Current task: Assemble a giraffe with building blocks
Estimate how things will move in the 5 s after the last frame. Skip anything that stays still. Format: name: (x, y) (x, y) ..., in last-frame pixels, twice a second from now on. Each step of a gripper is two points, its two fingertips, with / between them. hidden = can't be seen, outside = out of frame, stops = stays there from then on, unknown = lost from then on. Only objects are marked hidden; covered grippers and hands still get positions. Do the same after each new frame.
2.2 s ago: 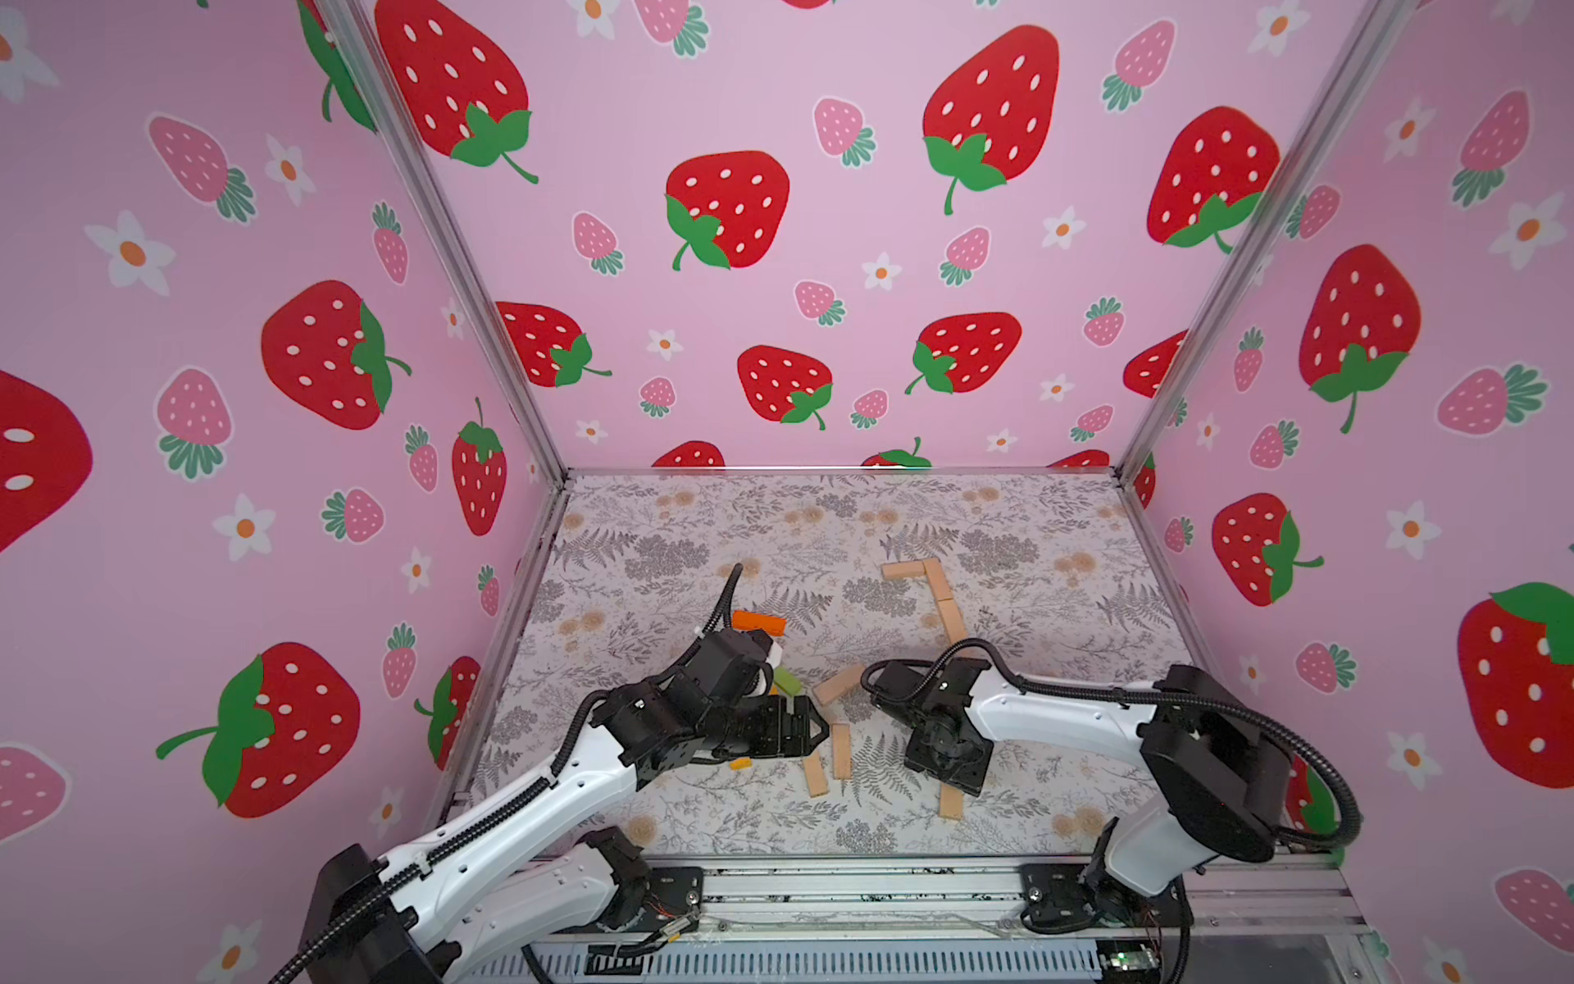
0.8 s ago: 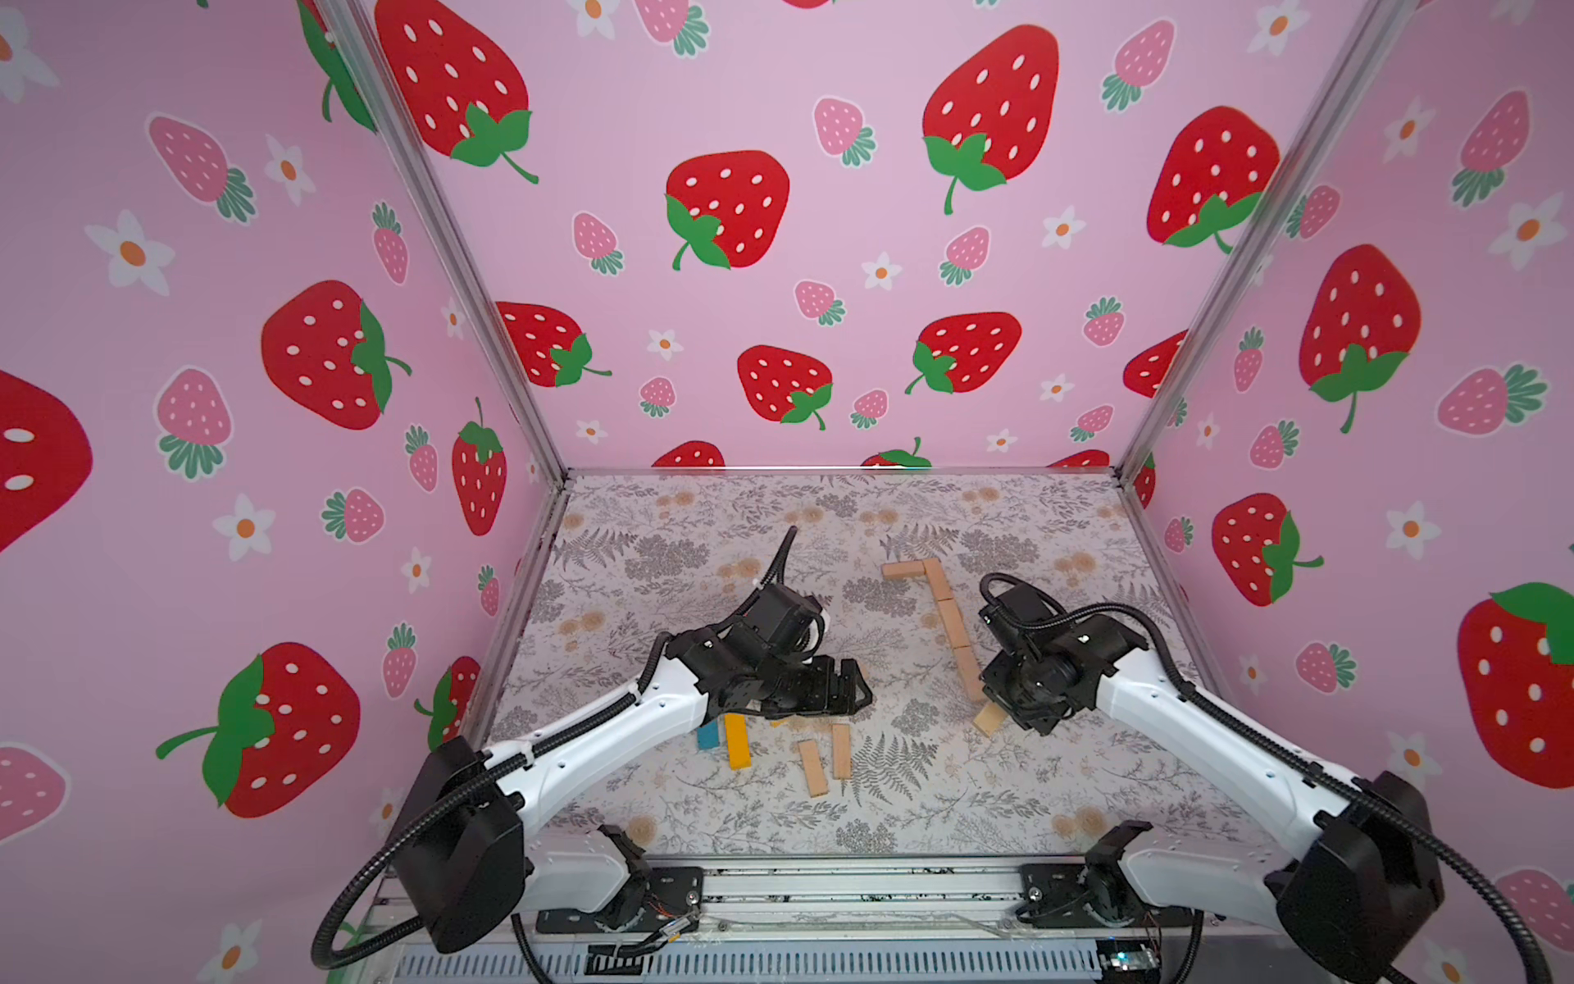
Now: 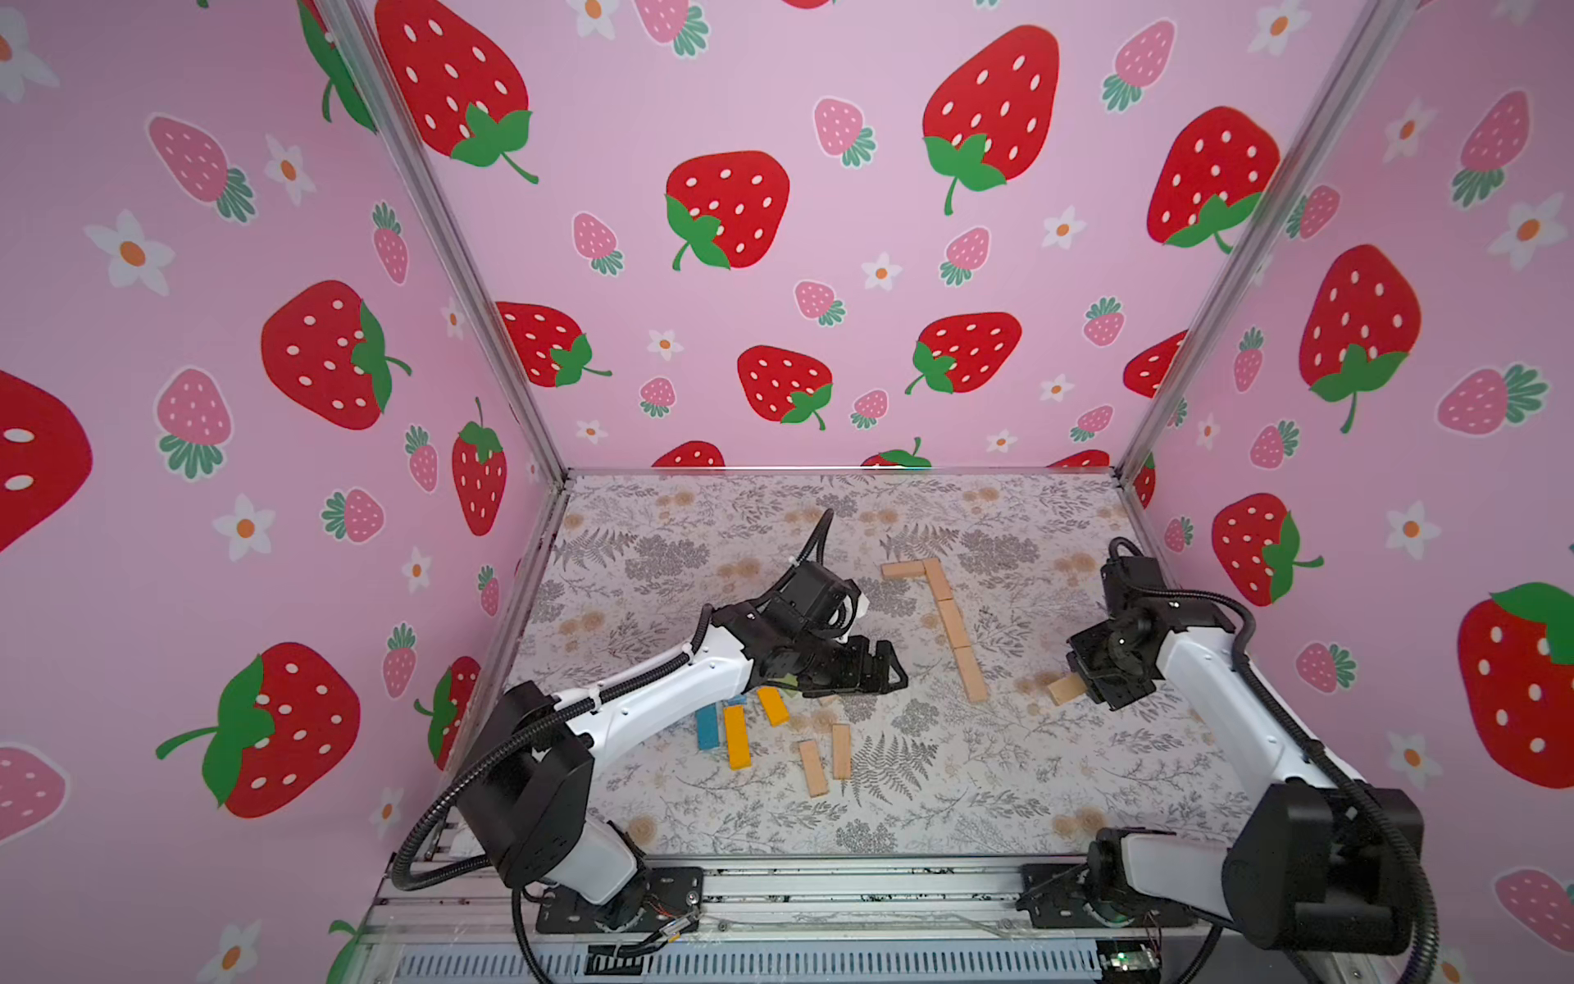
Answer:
plain wooden block: (1072, 684) (1070, 681) (1053, 686) (1035, 674) (1030, 678) (1022, 682) stops
robot's right gripper: (1078, 673)/(1090, 690) (1075, 672)/(1085, 689) (1053, 678)/(1063, 694) (1032, 666)/(1042, 683) (1027, 667)/(1038, 685) (1019, 673)/(1028, 690) stops

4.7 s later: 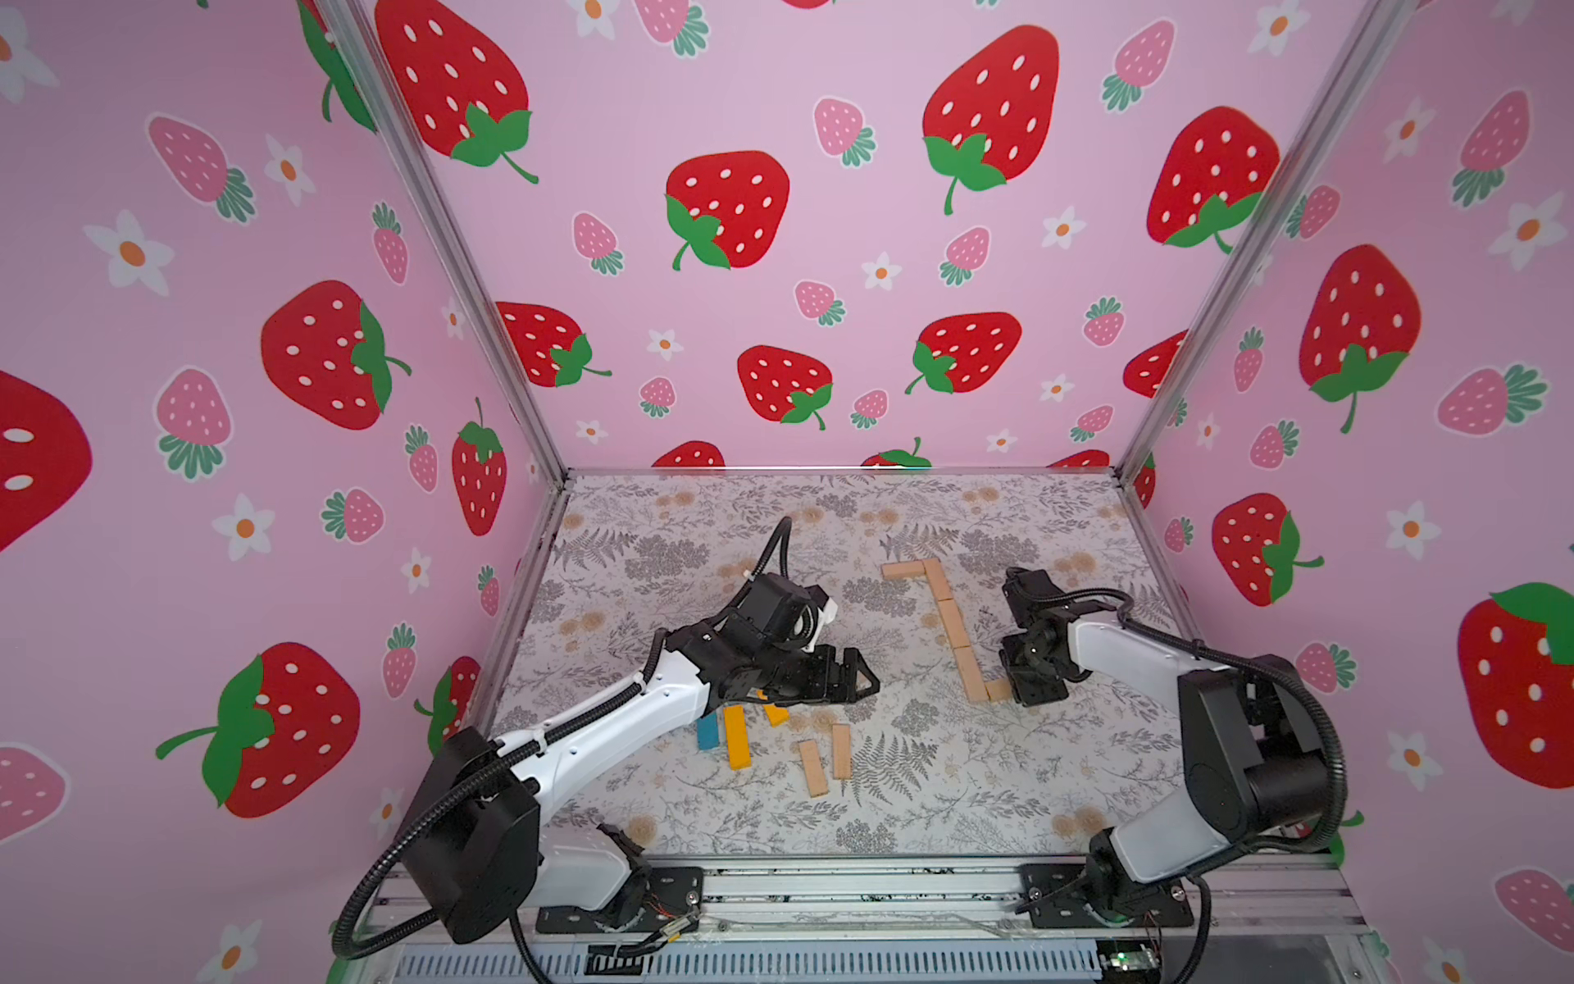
robot's left gripper: (828, 690)/(878, 687) (827, 689)/(877, 686) (802, 683)/(857, 682) (806, 662)/(856, 676) (829, 684)/(856, 699) (852, 692)/(867, 704) (986, 728)/(999, 746) (998, 758)/(1010, 777) (988, 748)/(1010, 784) (921, 688)/(950, 727) (867, 687)/(897, 722)
robot's right gripper: (1011, 676)/(1019, 698) (1009, 669)/(1019, 701) (1009, 660)/(1033, 704) (1026, 665)/(1063, 703) (1030, 673)/(1067, 710) (1056, 675)/(1090, 717) (1107, 691)/(1131, 743) (1104, 704)/(1126, 758) (1100, 716)/(1120, 771) (1041, 728)/(1065, 776) (1006, 726)/(1025, 766)

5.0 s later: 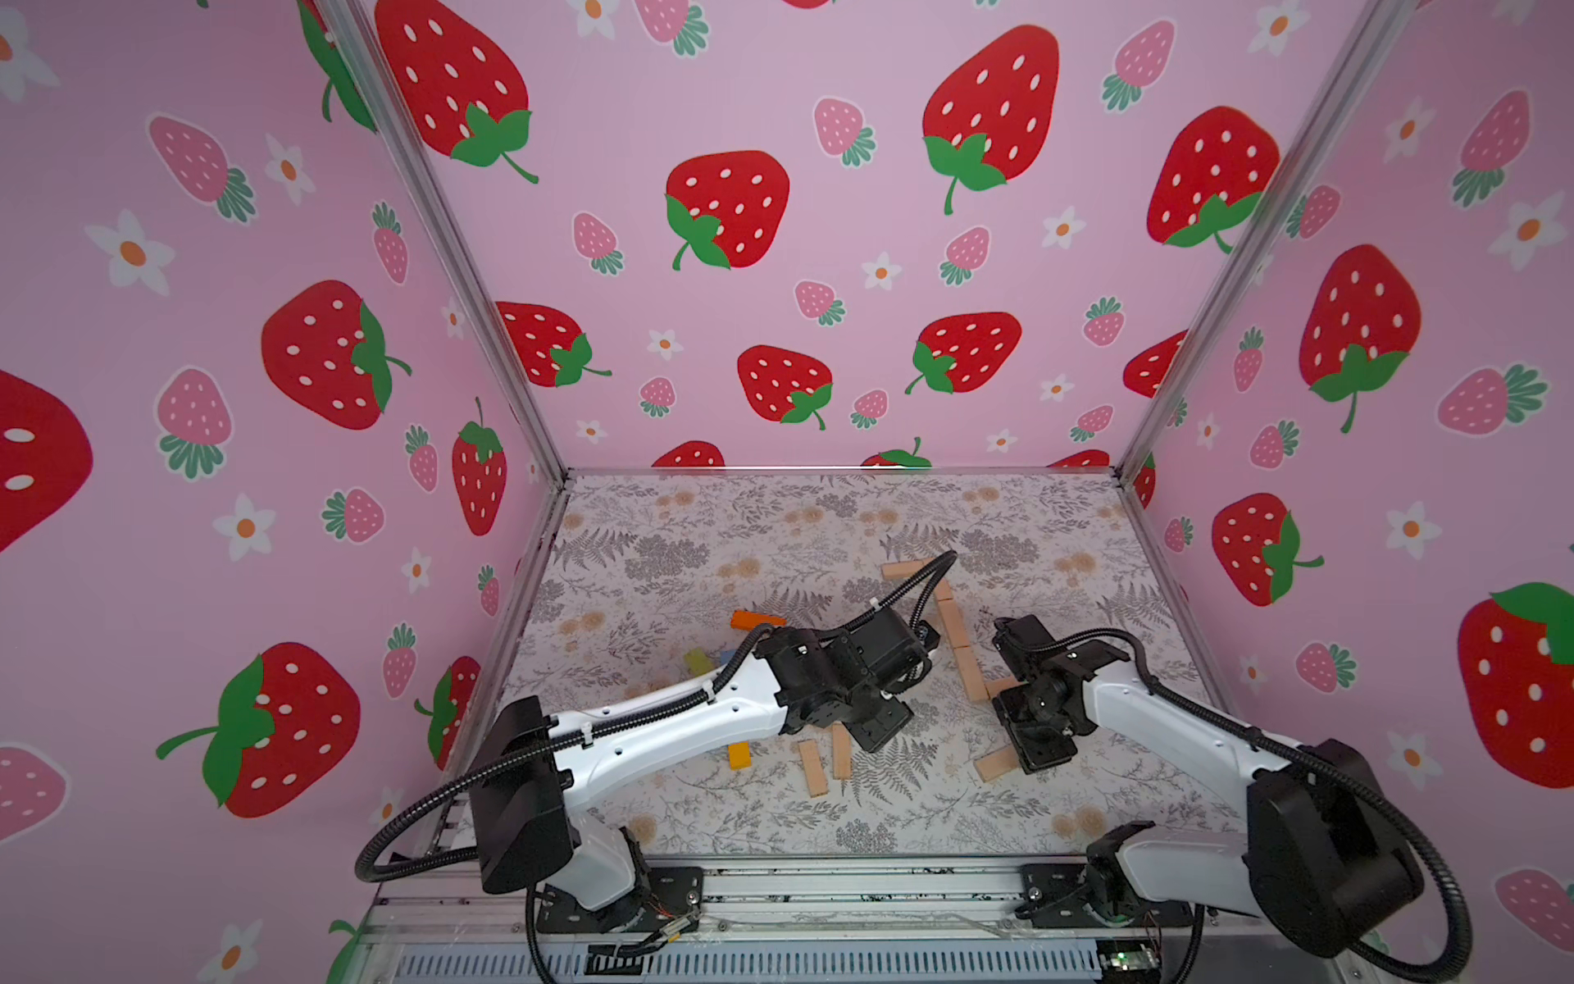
plain wooden block: (1003, 758) (999, 760) (1027, 743) (1063, 723) (1090, 703) (1083, 688) (1075, 673) stops
robot's right gripper: (1006, 726)/(1025, 766) (998, 734)/(1017, 775) (997, 742)/(1014, 778) (1041, 741)/(1047, 761) (1098, 691)/(1104, 709) (1083, 667)/(1090, 683) (1067, 654)/(1079, 678) (1067, 662)/(1075, 680) (1063, 667)/(1071, 685) stops

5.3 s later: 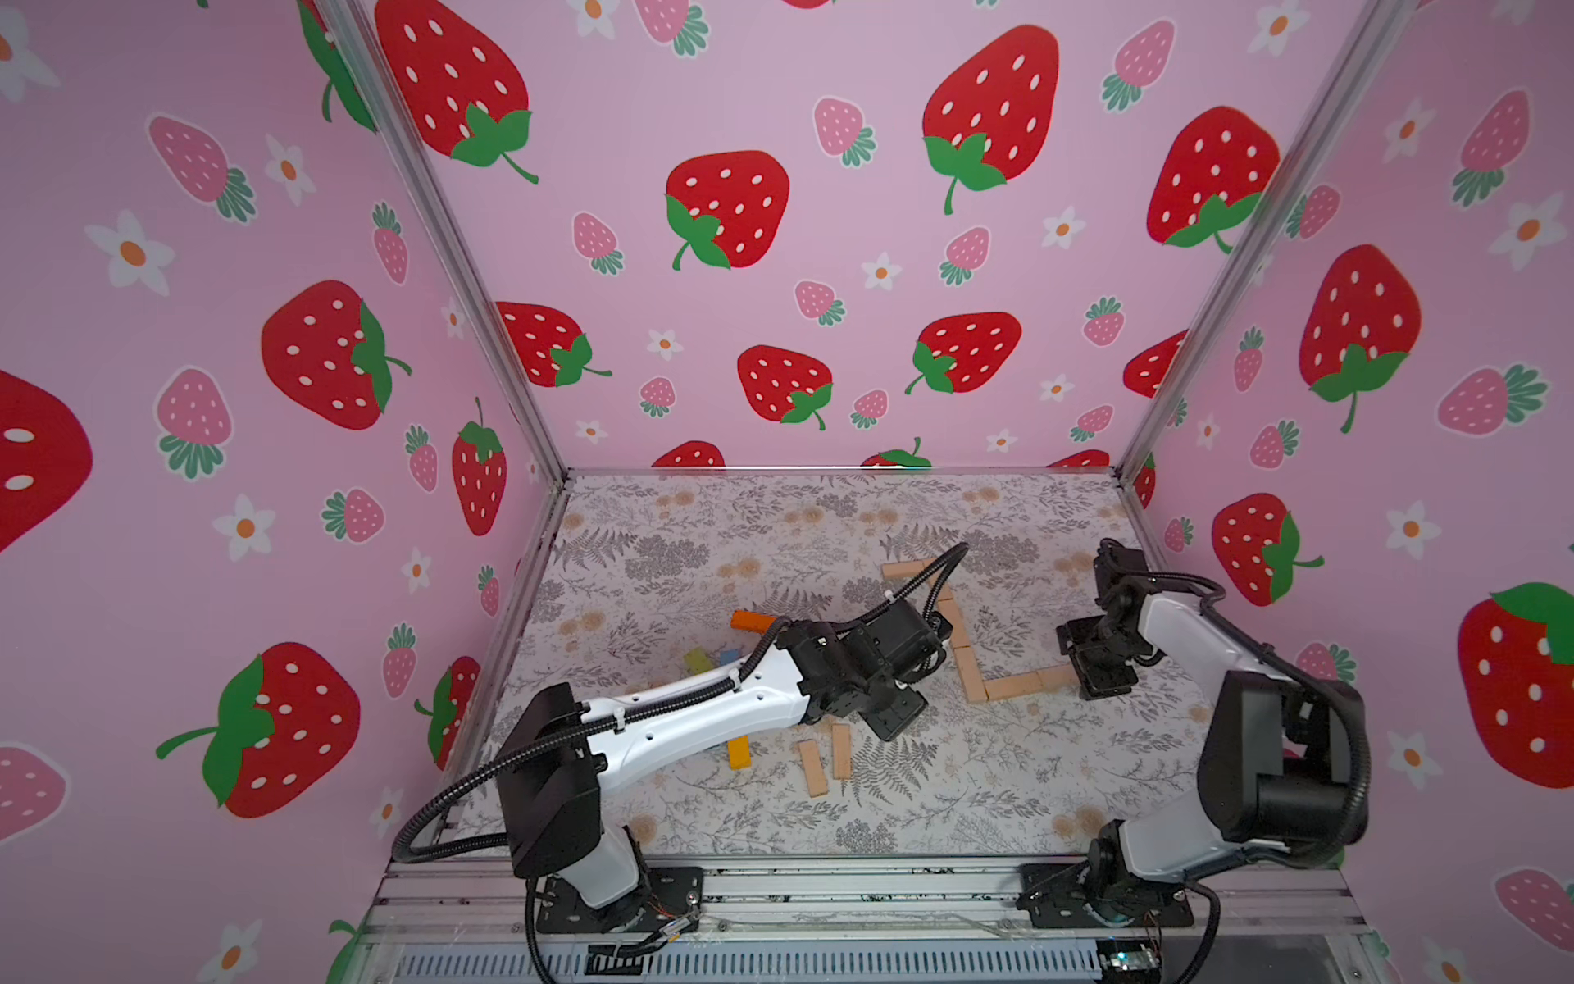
plain wooden block: (812, 768) (812, 768) (812, 768) (823, 769) (867, 763) (911, 756) (954, 761) (975, 765) (969, 759) stops
robot's left gripper: (881, 678)/(911, 712) (816, 667)/(870, 698) (766, 710)/(820, 715) (779, 755)/(822, 753) (803, 757)/(818, 756) (871, 712)/(888, 715) (965, 751)/(981, 759) (978, 749)/(994, 757) (953, 739)/(986, 755) (964, 760)/(987, 772) (959, 753)/(991, 770)
robot's right gripper: (1065, 655)/(1083, 696) (1069, 656)/(1100, 702) (991, 685)/(1034, 714) (977, 687)/(1021, 713) (979, 688)/(1022, 713) (1036, 669)/(1076, 705) (1086, 691)/(1120, 736) stops

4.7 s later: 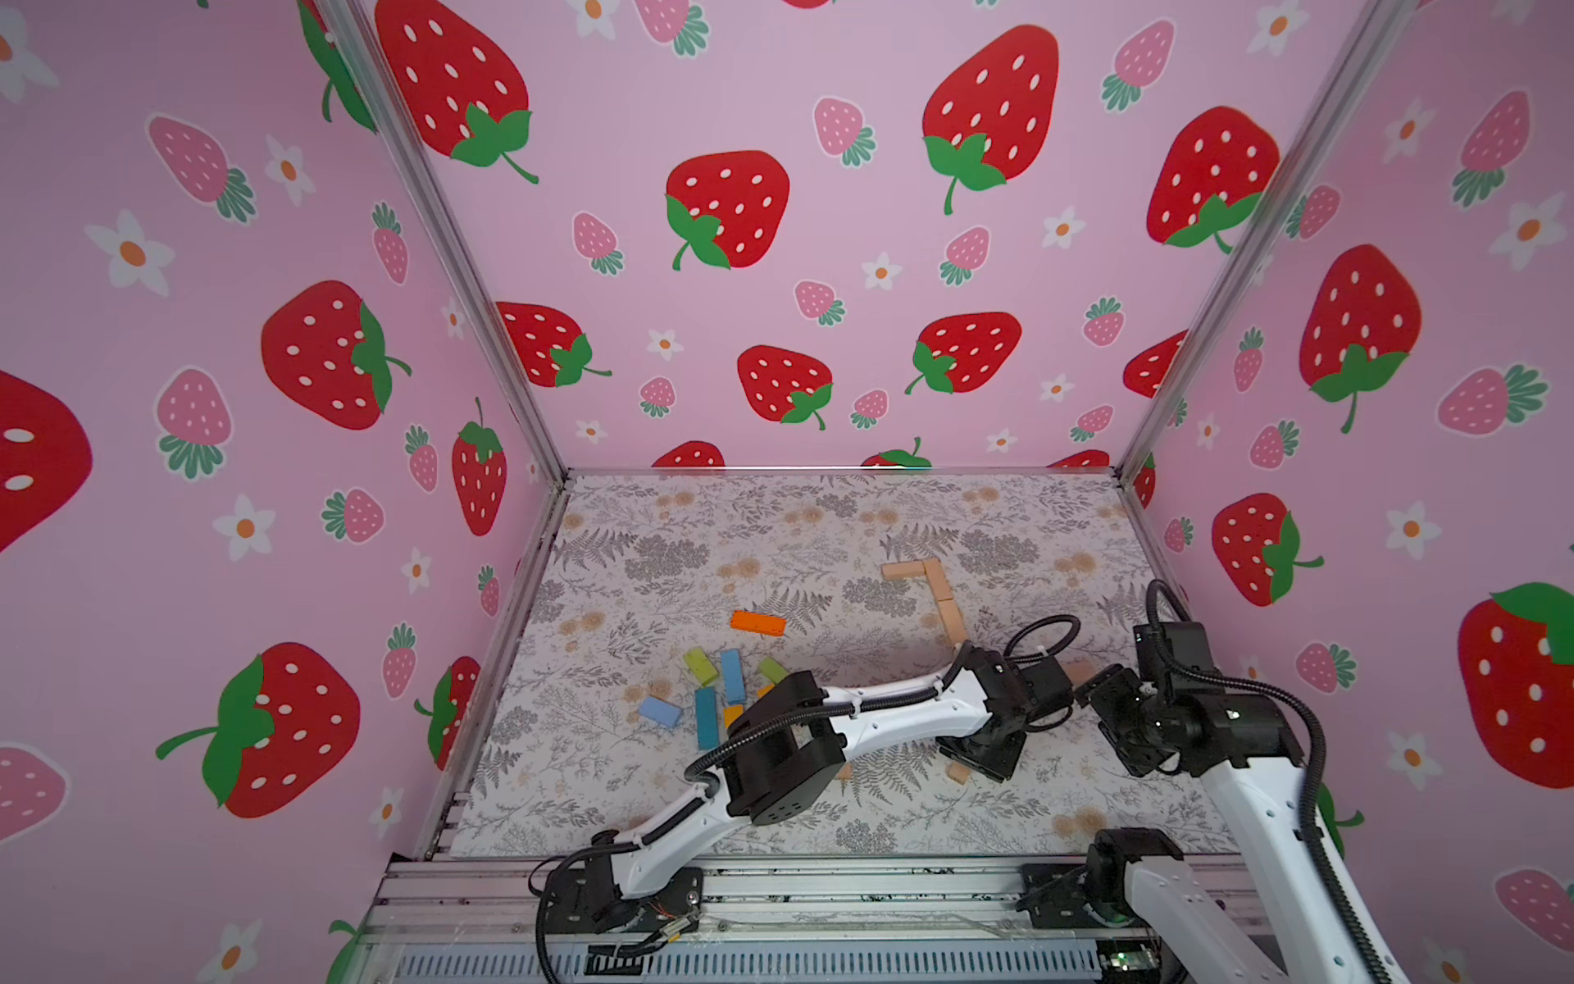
robot's left gripper: (964, 757)/(993, 771) (958, 753)/(990, 770) (961, 757)/(981, 768) (973, 735)/(989, 743) (970, 730)/(986, 738) (970, 730)/(986, 737) (969, 730)/(988, 737) (968, 728)/(996, 739) (950, 687)/(992, 700) (772, 664)/(824, 664) (725, 679)/(780, 673)
robot's right gripper: (1081, 695)/(1115, 740) (1081, 695)/(1115, 740) (1081, 696)/(1115, 740) (1082, 696)/(1116, 741) (1079, 697)/(1114, 741) (1079, 697)/(1113, 741) (1079, 697)/(1113, 741) (1079, 697)/(1113, 742) (1075, 678)/(1109, 720) (929, 691)/(977, 705) (839, 713)/(887, 718)

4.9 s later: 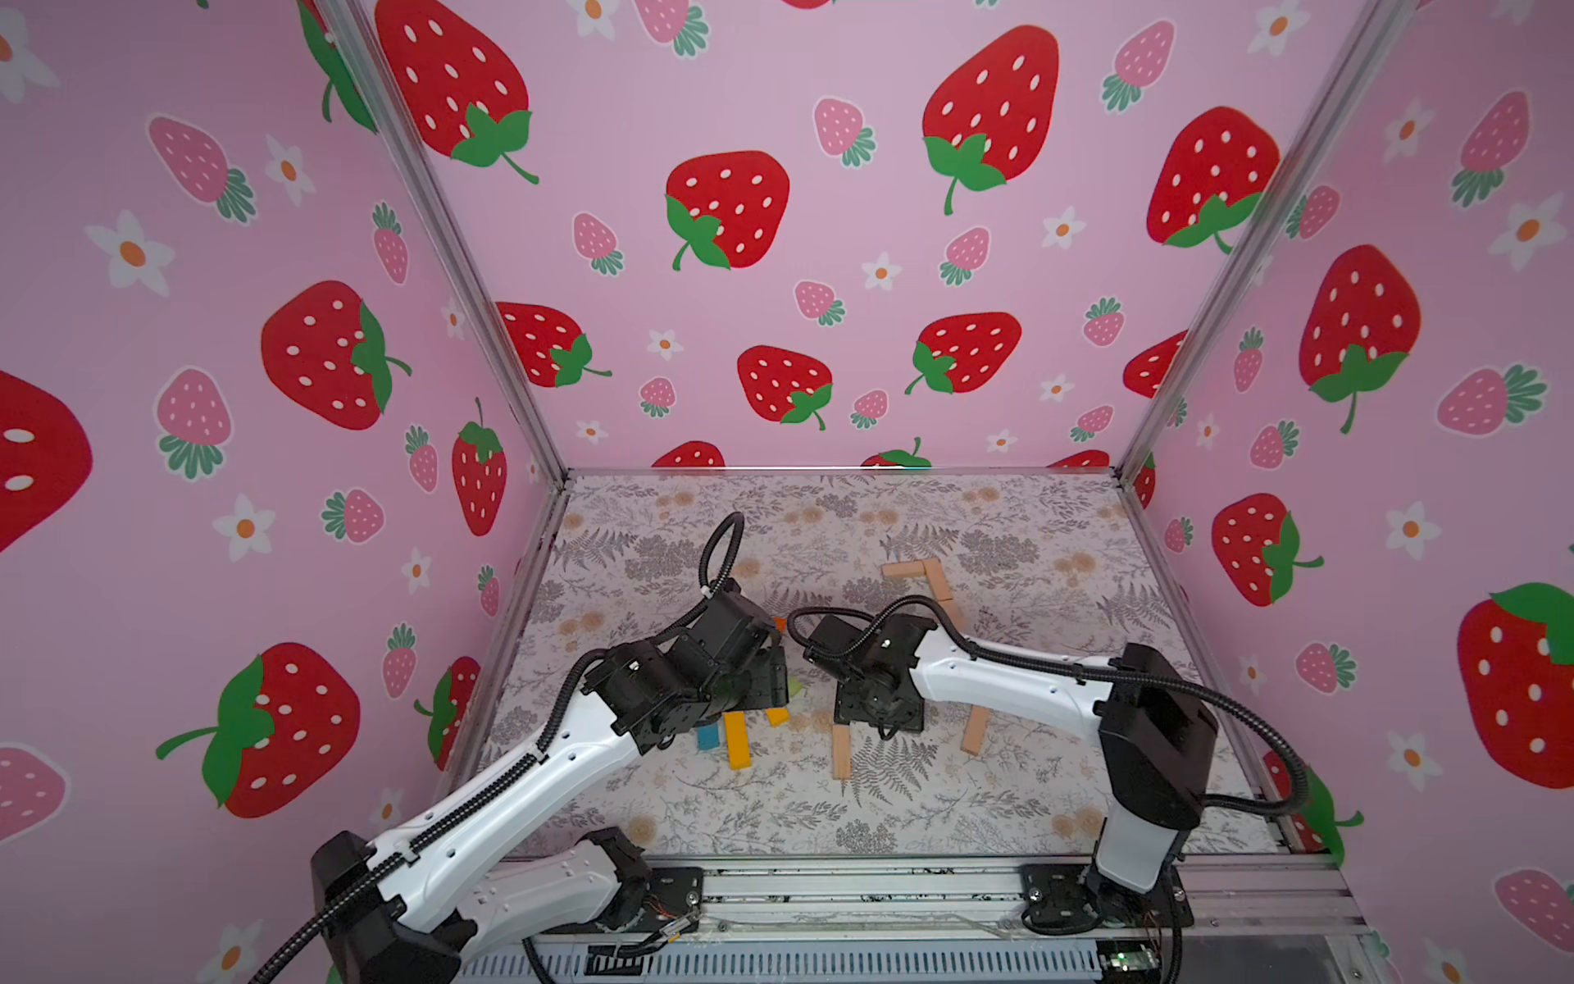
plain wooden block: (841, 750) (856, 745) (871, 740) (885, 736) (959, 731) (1033, 727) (1107, 723) stops
robot's left gripper: (729, 677)/(784, 672) (710, 691)/(766, 685) (694, 696)/(750, 688) (702, 689)/(757, 680) (765, 689)/(819, 686) (792, 681)/(845, 681) (789, 673)/(841, 672) (783, 664)/(834, 662) (779, 660)/(830, 657) stops
robot's right gripper: (850, 711)/(898, 716) (821, 734)/(865, 736) (825, 758)/(856, 758) (880, 733)/(897, 736) (1054, 703)/(1071, 713) (1085, 739)/(1100, 752) (1098, 727)/(1109, 742) (1091, 722)/(1103, 735) (1088, 729)/(1111, 746) (1079, 717)/(1118, 743) (1092, 730)/(1108, 742)

